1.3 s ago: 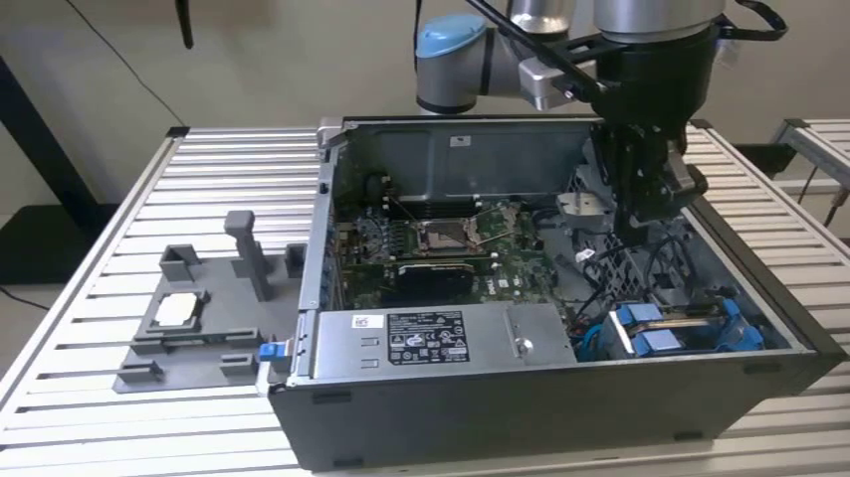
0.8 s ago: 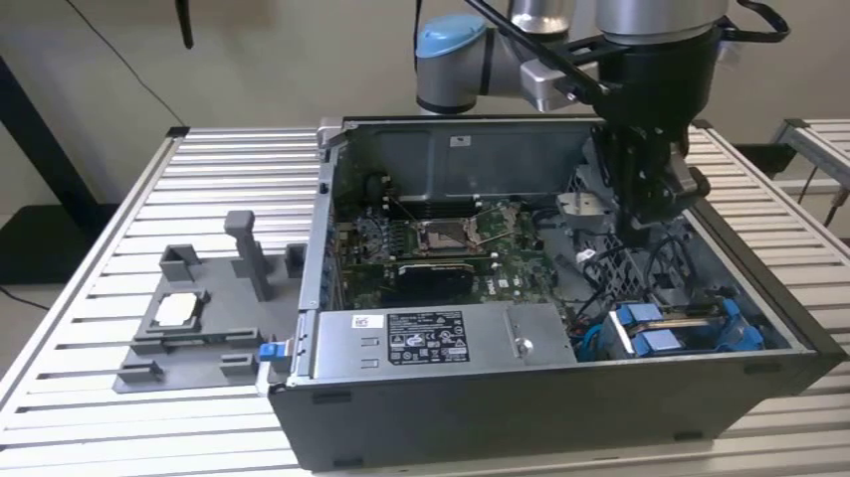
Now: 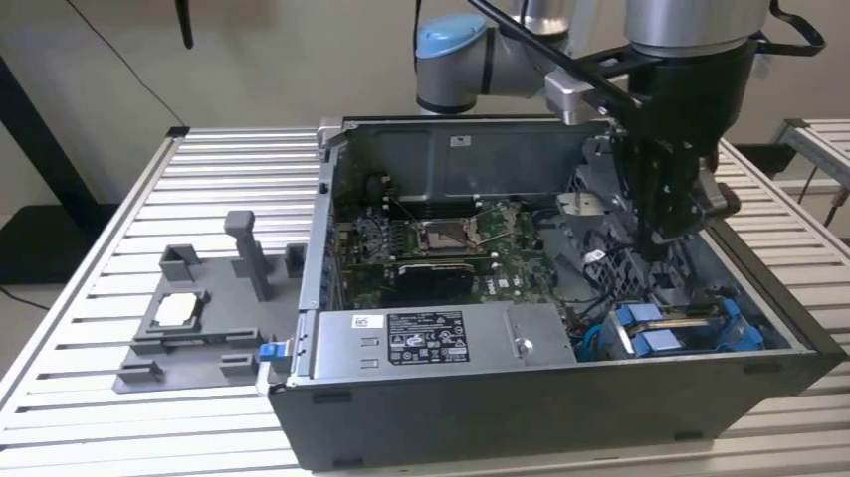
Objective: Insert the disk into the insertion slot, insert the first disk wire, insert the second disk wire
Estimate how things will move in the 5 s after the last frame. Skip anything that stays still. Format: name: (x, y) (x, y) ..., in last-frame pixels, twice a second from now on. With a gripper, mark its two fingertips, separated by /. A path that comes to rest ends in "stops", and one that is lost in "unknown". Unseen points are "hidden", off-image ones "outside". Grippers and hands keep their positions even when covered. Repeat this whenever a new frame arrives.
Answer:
black disk cable with white tag: (608, 264) (611, 265) (613, 266) (615, 267) (618, 268) (619, 269) (620, 270) (622, 272) stops
gripper: (647, 253)/(651, 257) (660, 263)/(663, 268) (672, 276)/(676, 280) (671, 274)/(675, 278) (667, 265)/(670, 270) (672, 269)/(675, 274) (679, 278)/(683, 284) (681, 285)/(684, 290) (683, 287)/(686, 293) stops

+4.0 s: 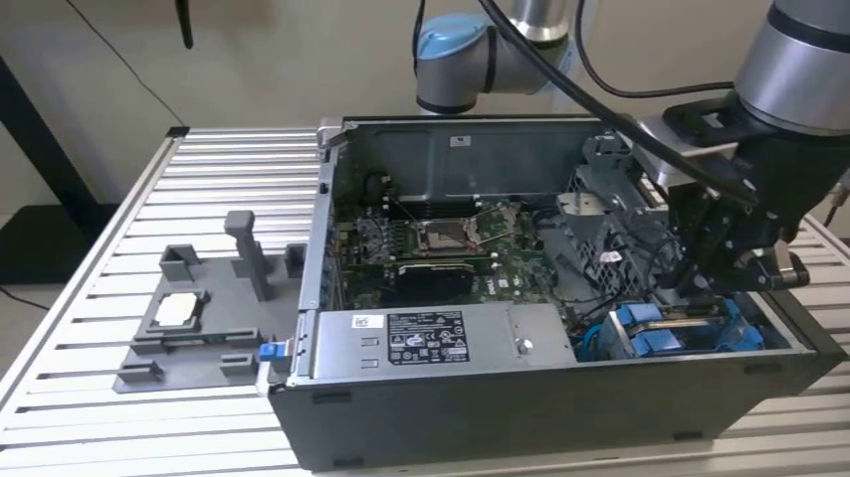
gripper: (683, 287)/(686, 293) (679, 290)/(682, 296) (679, 293)/(682, 298) (677, 296)/(680, 302) (676, 297)/(679, 303) (676, 299)/(680, 304) (676, 301)/(679, 307) (674, 301)/(679, 310) (674, 296)/(681, 309) (676, 291)/(684, 304) (682, 283)/(690, 296)

